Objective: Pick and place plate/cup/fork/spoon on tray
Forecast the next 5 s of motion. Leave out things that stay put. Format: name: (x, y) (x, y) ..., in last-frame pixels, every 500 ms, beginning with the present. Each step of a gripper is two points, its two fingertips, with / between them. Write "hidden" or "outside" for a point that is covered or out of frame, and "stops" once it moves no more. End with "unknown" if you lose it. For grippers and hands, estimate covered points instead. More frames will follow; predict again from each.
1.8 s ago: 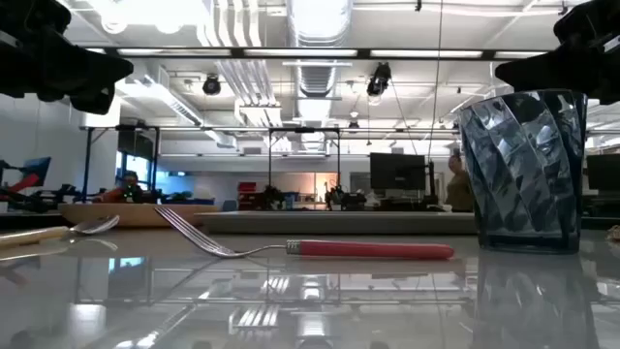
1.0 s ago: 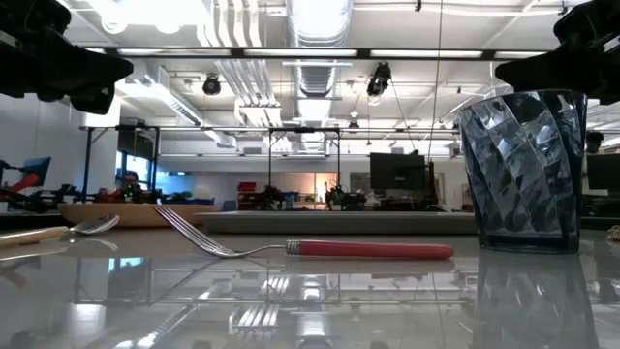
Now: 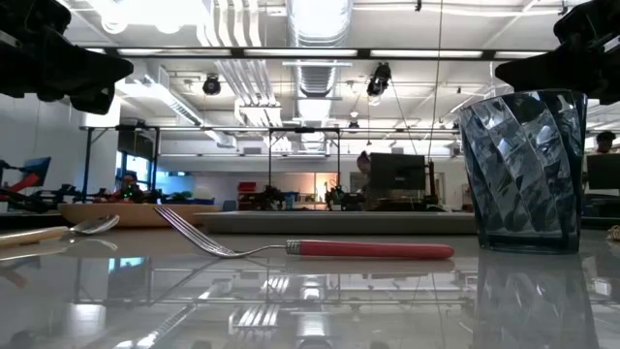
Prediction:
left gripper: (132, 66)/(129, 71) (132, 50)/(129, 55) (126, 30)/(123, 34) (107, 0)/(103, 0) (143, 0)/(140, 5) (181, 8)/(178, 13) (193, 77)/(190, 78) (193, 153)/(189, 150) (168, 193)/(166, 190) (168, 203)/(171, 199) (159, 213)/(165, 207)
right gripper: (496, 70)/(499, 75) (498, 50)/(501, 55) (499, 27)/(502, 30) (500, 0)/(504, 0) (500, 9)/(502, 13) (505, 2)/(508, 3) (503, 0)/(507, 0) (500, 0)/(504, 0) stops

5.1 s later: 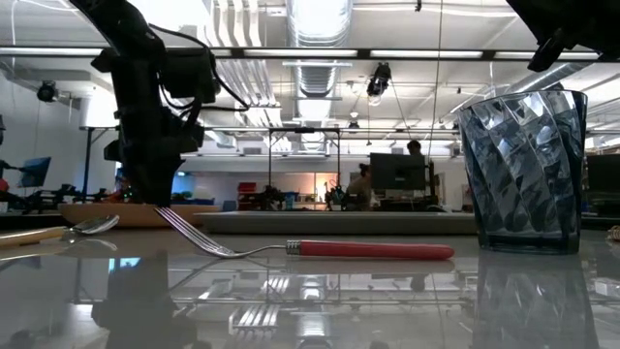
tan wooden plate: (139, 214) (139, 213) (145, 204) (166, 174) (234, 149) (280, 166) (290, 182) (294, 195) (294, 199) (294, 208) (294, 211)
left gripper: (156, 214)/(164, 208) (151, 219)/(156, 212) (164, 202)/(164, 197) (188, 166)/(187, 161) (246, 136)/(244, 132) (292, 155)/(289, 151) (302, 175)/(300, 170) (306, 192)/(304, 187) (304, 198)/(303, 192) (302, 206)/(305, 199) (305, 165)/(308, 160)

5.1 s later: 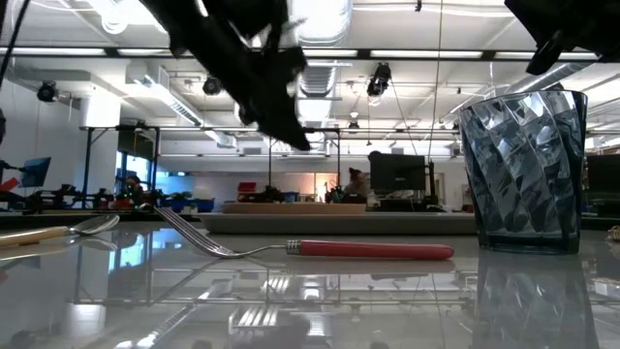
blue faceted cup: (525, 171) (525, 171) (525, 171) (525, 171) (525, 171) (525, 171) (525, 171) (522, 170) (471, 129) (401, 84) (383, 131)
left gripper: (306, 150)/(309, 146) (284, 74)/(283, 70) (264, 40)/(263, 43) (260, 30)/(259, 34) stops
right gripper: (498, 0)/(504, 0) (485, 0)/(490, 0) (456, 22)/(459, 26) (469, 77)/(475, 79) (476, 94)/(491, 95) (476, 105)/(495, 113) (481, 98)/(494, 130) (497, 112)/(500, 128) (466, 93)/(469, 99) (412, 71)/(421, 73) (399, 126)/(405, 127)

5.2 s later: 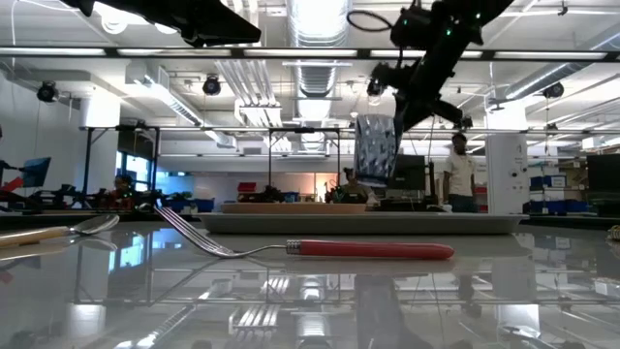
blue faceted cup: (376, 150) (389, 169) (401, 186) (404, 193) stops
right gripper: (394, 147)/(398, 148) (405, 163)/(409, 164) (414, 177)/(419, 178) (418, 183)/(422, 183) (414, 177)/(426, 177) (409, 138)/(421, 142) (388, 85)/(398, 95) (373, 62)/(381, 78) (374, 109)/(367, 92) (329, 144)/(323, 129) (297, 167)/(292, 152)

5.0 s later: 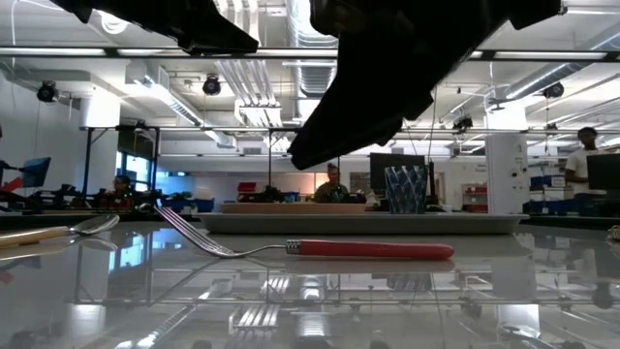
red-handled fork: (316, 246) (316, 246) (315, 246) (315, 246) (321, 226) (362, 147) (431, 136) (453, 162) (453, 189) (449, 207) (448, 219)
left gripper: (257, 45)/(256, 47) (257, 45)/(256, 47) (257, 45)/(256, 47) (257, 45)/(256, 47) (257, 45)/(256, 48) (256, 46)/(255, 49) (255, 44)/(254, 47) (250, 35)/(249, 38) (243, 27)/(242, 29) stops
right gripper: (297, 167)/(292, 152) (294, 234)/(287, 224) (297, 252)/(290, 243) (301, 256)/(292, 248) (302, 232)/(294, 227) (340, 152)/(334, 147) (412, 147)/(407, 143) (438, 172)/(433, 171) (441, 196)/(437, 195) (440, 212)/(435, 212) (444, 223)/(438, 222)

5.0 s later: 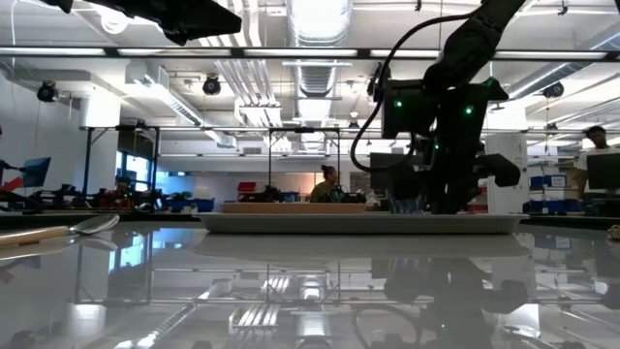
left gripper: (240, 23)/(239, 26) (240, 23)/(239, 26) (240, 23)/(239, 26) (240, 25)/(239, 28) (220, 62)/(222, 61) (194, 108)/(201, 103) (148, 149)/(159, 143) (76, 181)/(91, 179) (45, 202)/(59, 202) (56, 217)/(61, 216) (68, 233)/(64, 230)
right gripper: (444, 223)/(438, 222) (449, 221)/(433, 220) (450, 221)/(432, 220) (441, 199)/(424, 199) (426, 153)/(413, 151) (409, 101)/(401, 96) (403, 62)/(398, 56) (414, 44)/(410, 38) (422, 37)/(419, 31) stops

